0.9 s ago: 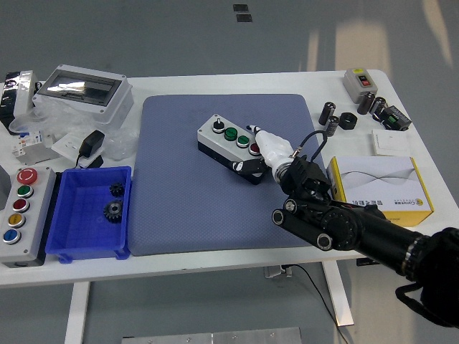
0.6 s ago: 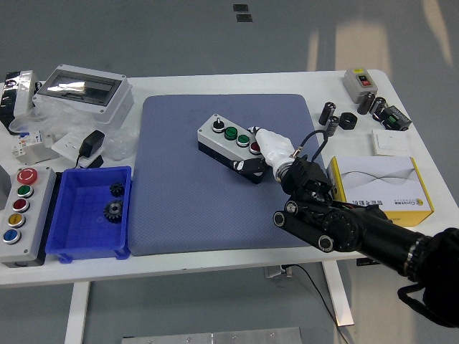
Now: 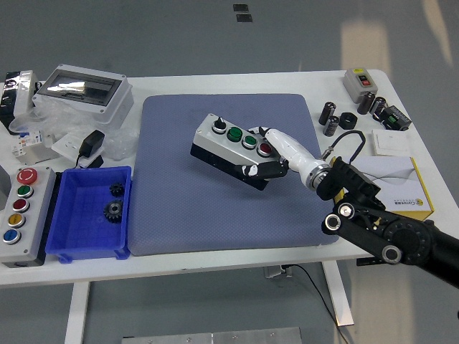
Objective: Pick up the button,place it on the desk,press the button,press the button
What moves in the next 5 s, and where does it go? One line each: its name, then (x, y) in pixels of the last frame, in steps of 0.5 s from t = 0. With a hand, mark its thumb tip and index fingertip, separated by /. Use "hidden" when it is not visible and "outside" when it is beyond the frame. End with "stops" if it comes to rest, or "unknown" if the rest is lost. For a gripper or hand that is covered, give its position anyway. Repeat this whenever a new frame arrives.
grey four-button control box: (235, 151) (235, 188) (238, 191) (240, 191) (242, 190) (245, 188) (252, 184) (257, 184) stops
white and black robot hand: (235, 169)/(249, 130) (240, 208)/(237, 163) (244, 210)/(241, 166) (245, 210)/(243, 166) (247, 209)/(244, 166) (250, 206)/(247, 165) (257, 202)/(252, 161) (263, 199)/(252, 152) (263, 191)/(253, 149) (282, 166)/(277, 120) (283, 181)/(272, 141)

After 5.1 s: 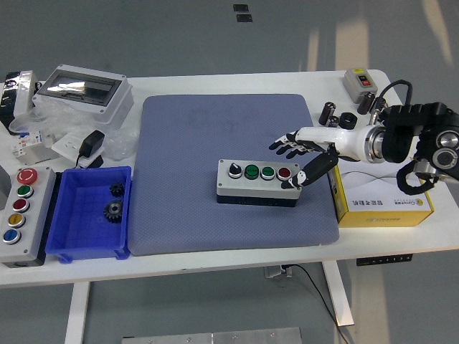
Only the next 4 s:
white and black robot hand: (282, 186)/(269, 148) (279, 177)/(263, 166) (279, 177)/(264, 169) (280, 176)/(265, 166) (300, 137)/(286, 125) (356, 90)/(356, 64) (430, 68)/(434, 52) (453, 90)/(458, 76) outside

